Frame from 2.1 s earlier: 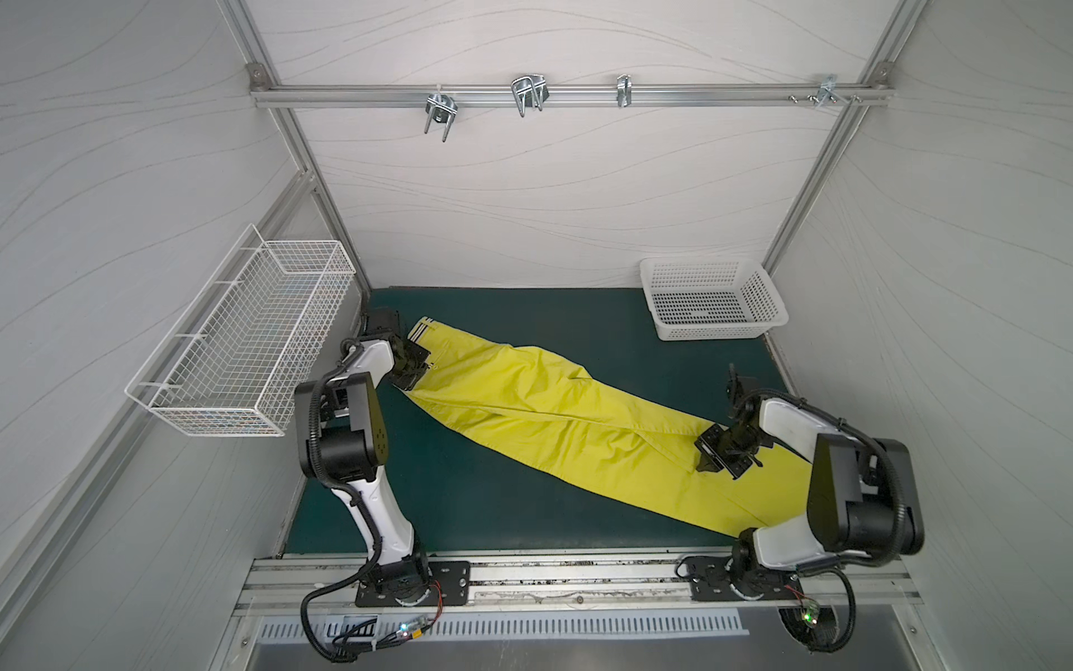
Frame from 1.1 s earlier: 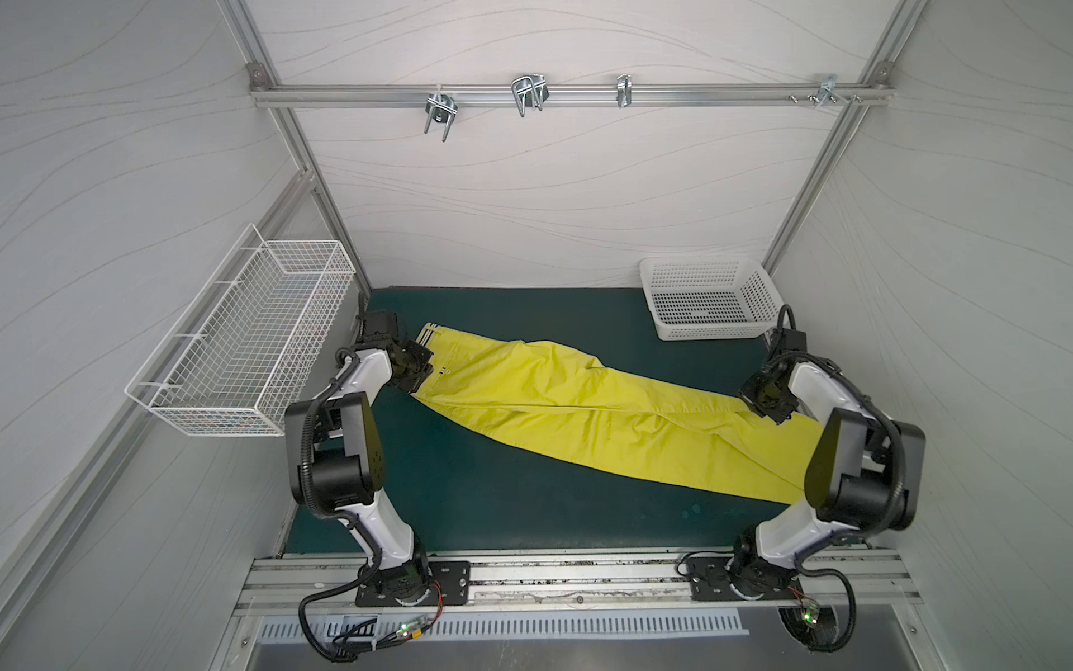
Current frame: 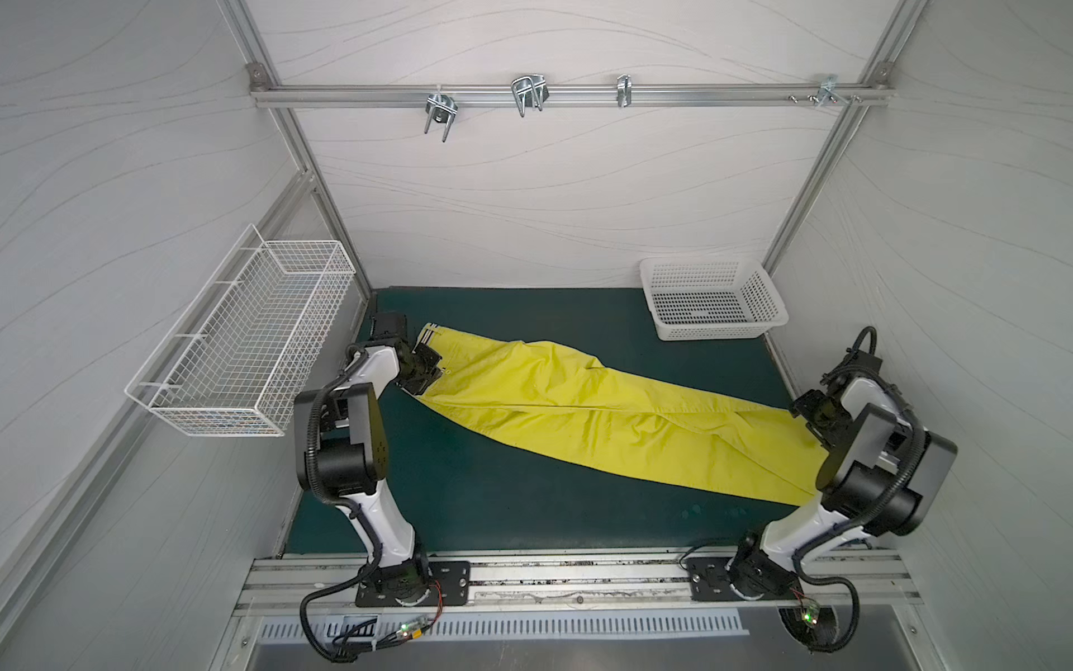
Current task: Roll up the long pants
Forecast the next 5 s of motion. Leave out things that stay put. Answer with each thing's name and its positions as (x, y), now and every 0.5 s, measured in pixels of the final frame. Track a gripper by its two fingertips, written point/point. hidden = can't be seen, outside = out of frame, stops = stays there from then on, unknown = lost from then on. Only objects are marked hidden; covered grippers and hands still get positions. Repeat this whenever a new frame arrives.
left gripper: (419, 394)/(441, 372) (421, 393)/(443, 371) (421, 394)/(443, 372) (421, 393)/(443, 371) (421, 393)/(443, 371) (421, 393)/(443, 371) (421, 393)/(443, 371) (419, 394)/(439, 374) (411, 396)/(426, 379) (402, 399)/(415, 382) (398, 399)/(410, 382)
right gripper: (805, 426)/(791, 409) (802, 421)/(789, 404) (778, 394)/(764, 379) (771, 400)/(757, 385) (774, 400)/(761, 385) (770, 408)/(760, 395) (770, 403)/(763, 393) (791, 362)/(785, 352) (790, 403)/(783, 393) (810, 436)/(805, 425) (818, 437)/(813, 425)

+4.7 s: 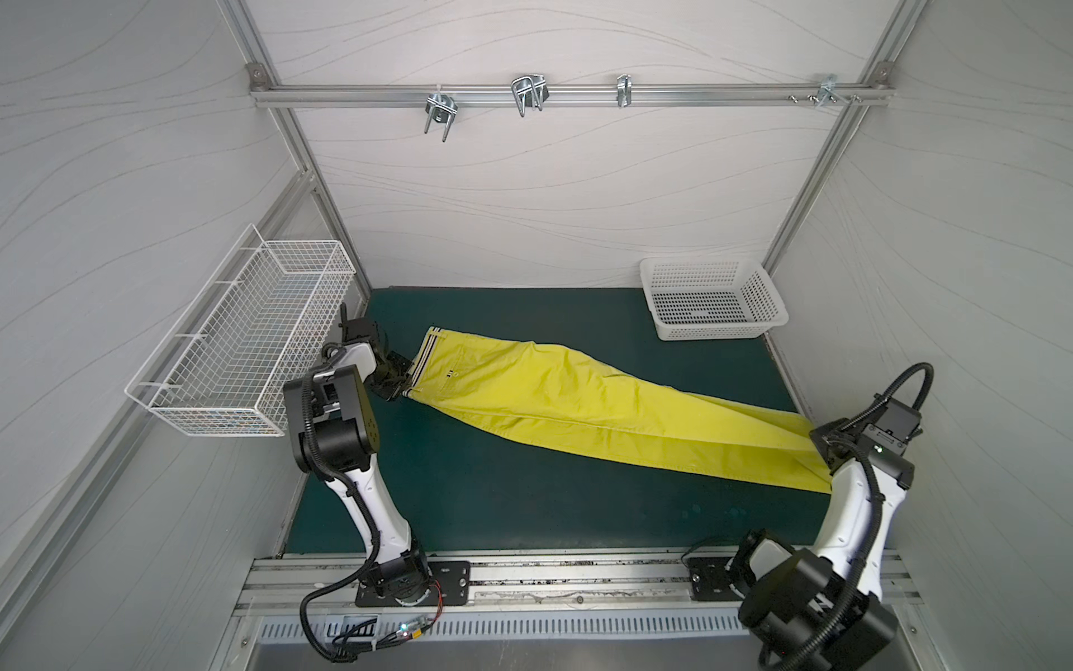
left gripper: (399, 399)/(411, 382) (398, 399)/(410, 382) (397, 399)/(409, 382) (392, 401)/(405, 381) (389, 401)/(405, 378) (403, 397)/(420, 374) (407, 396)/(424, 372) (405, 397)/(420, 373) (406, 397)/(422, 373) (420, 395)/(439, 372) (464, 389)/(489, 370)
right gripper: (816, 445)/(811, 433) (819, 432)/(814, 420) (818, 419)/(813, 408) (818, 426)/(813, 416) (817, 442)/(811, 430) (801, 422)/(795, 409) (801, 415)/(795, 402) (802, 411)/(797, 393) (796, 411)/(790, 389) (769, 412)/(764, 391) (674, 398)/(682, 380)

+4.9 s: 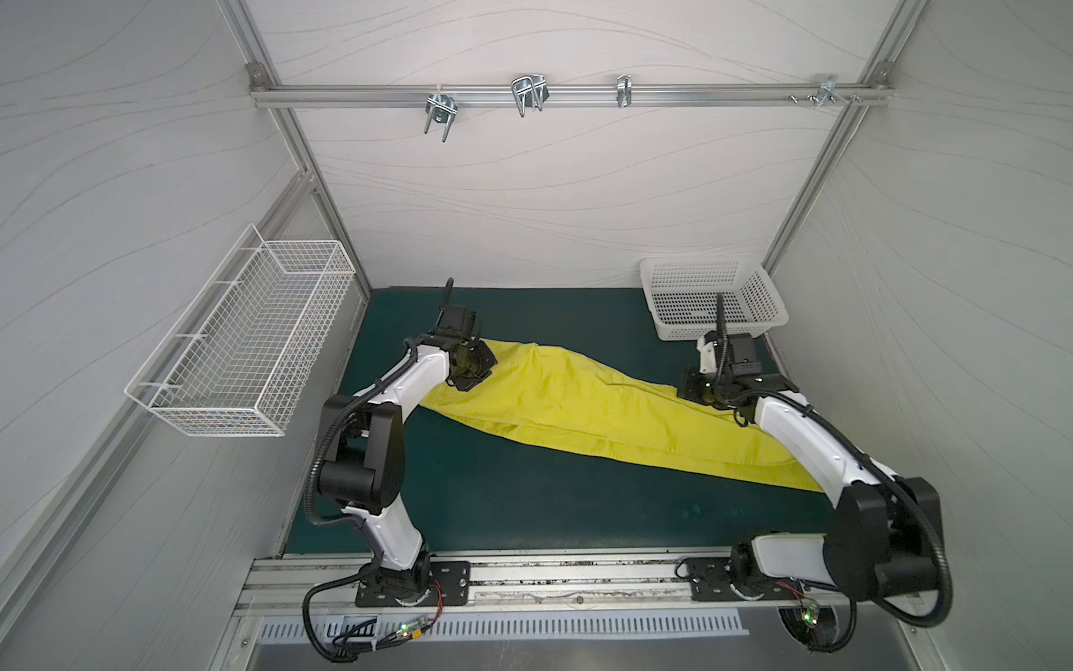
left gripper: (464, 391)/(490, 372) (463, 380)/(486, 362) (461, 370)/(483, 353) (449, 362)/(471, 346) (424, 373)/(446, 356) stops
right gripper: (679, 398)/(687, 379) (656, 401)/(658, 381) (633, 405)/(630, 384) (614, 415)/(607, 393) (679, 413)/(672, 392) (785, 434)/(775, 416) (807, 453)/(794, 434) (803, 455)/(790, 436) (798, 447)/(787, 430) (796, 433)/(787, 419) (810, 414)/(800, 399)

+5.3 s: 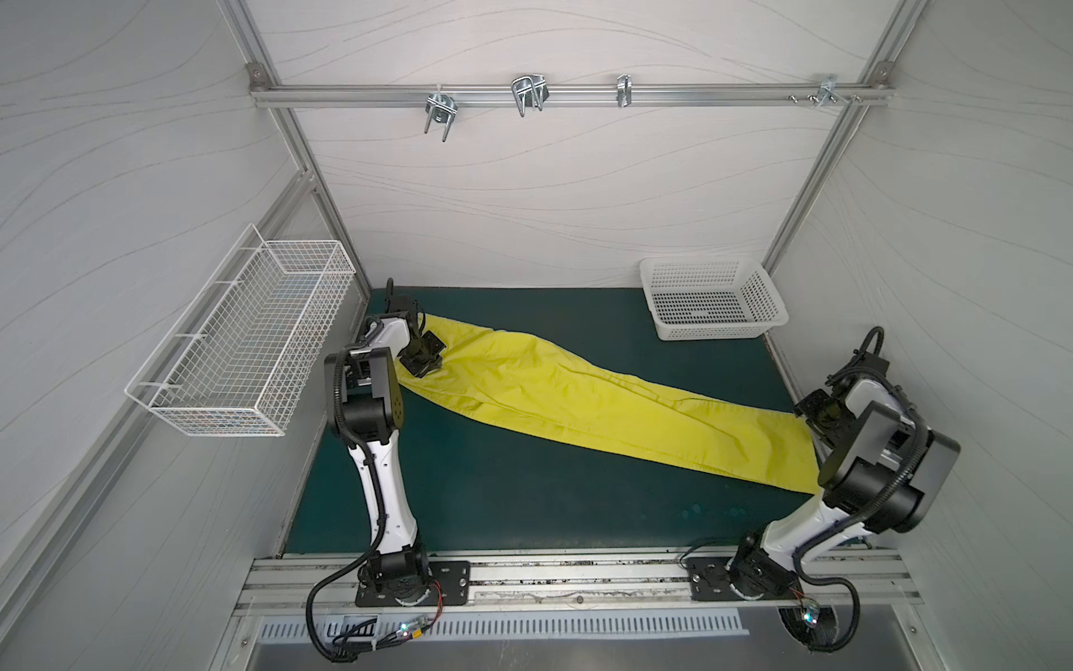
yellow long pants: (599, 404) (599, 404) (599, 404) (601, 403) (602, 403) (614, 406) (620, 404) (606, 393) (644, 391) (638, 397) (618, 402)
left gripper: (419, 377)/(441, 362) (419, 377)/(441, 362) (418, 381)/(439, 366) (418, 382)/(439, 367) (418, 382)/(439, 367) (416, 388)/(438, 372) (449, 391)/(473, 376) (487, 394)/(511, 380) (549, 401)/(575, 396) (527, 414)/(552, 409) (483, 425)/(505, 419)
right gripper: (806, 426)/(795, 408) (796, 445)/(781, 428) (798, 448)/(790, 433) (804, 433)/(796, 420) (808, 424)/(800, 413) (832, 419)/(823, 408) (801, 389)/(793, 379) (729, 356)/(725, 344) (702, 346)/(701, 332) (646, 352)/(643, 338) (581, 359)/(577, 346)

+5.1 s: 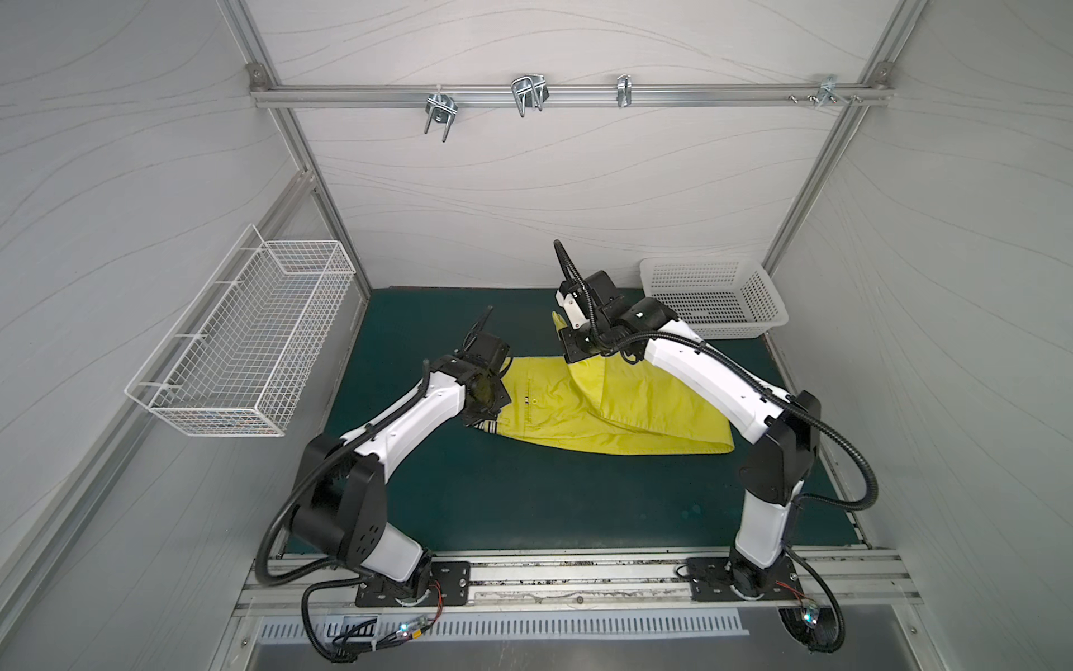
left gripper: (474, 428)/(496, 421) (455, 422)/(478, 406) (447, 425)/(471, 405) (444, 428)/(468, 406) (444, 428)/(468, 407) (446, 428)/(469, 406) (460, 429)/(483, 409) (504, 428)/(526, 414) (526, 410)/(552, 402) (528, 399)/(556, 392) (528, 385)/(556, 377)
right gripper: (568, 361)/(563, 347) (536, 366)/(531, 353) (522, 378)/(517, 364) (514, 387)/(509, 374) (513, 385)/(505, 368) (549, 384)/(541, 366) (560, 401)/(555, 383) (638, 377)/(636, 358) (648, 405)/(647, 385) (662, 414)/(659, 394) (663, 421)/(660, 400)

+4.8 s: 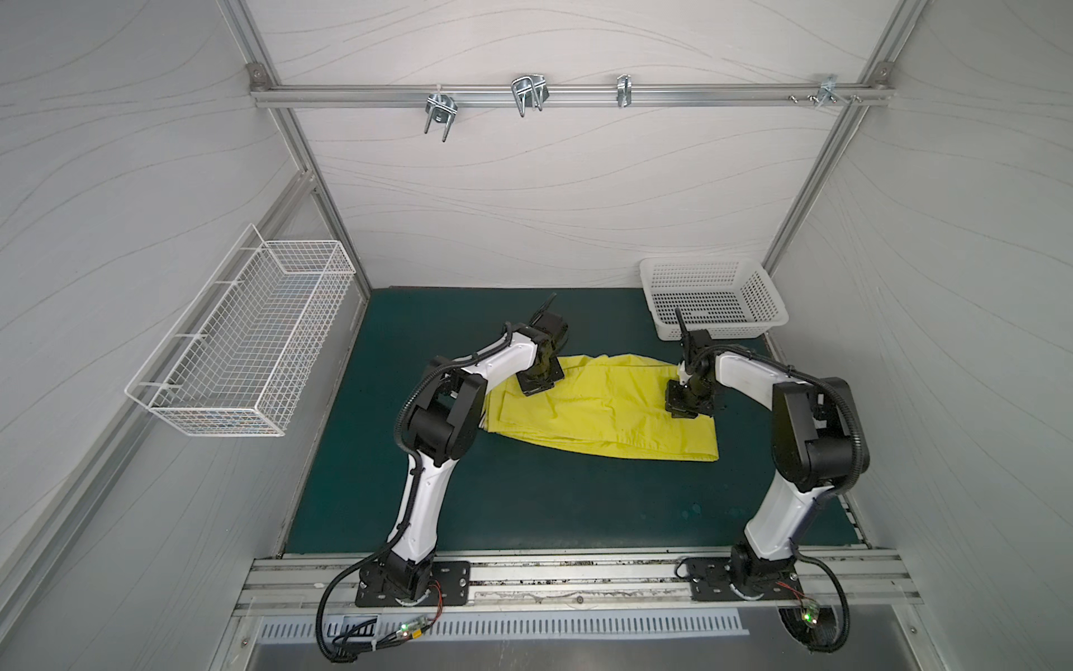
yellow long pants: (604, 406) (603, 402) (601, 410) (600, 410) (592, 416) (578, 424) (573, 426) (567, 415) (565, 411) stops
left gripper: (526, 394)/(555, 386) (526, 377)/(553, 371) (508, 386)/(535, 379) (510, 383)/(537, 375) (515, 368)/(542, 359) (508, 372)/(534, 365) (510, 399)/(536, 391) (524, 387)/(552, 381) (516, 404)/(541, 397) (516, 407)/(543, 400) (527, 394)/(556, 388)
right gripper: (671, 416)/(667, 396) (653, 424)/(650, 403) (643, 415)/(639, 394) (657, 417)/(653, 397) (643, 445)/(637, 423) (615, 454)/(607, 431) (612, 456)/(605, 434) (604, 463)/(596, 442) (611, 481)/(596, 457) (619, 518)/(595, 493) (596, 528)/(570, 499)

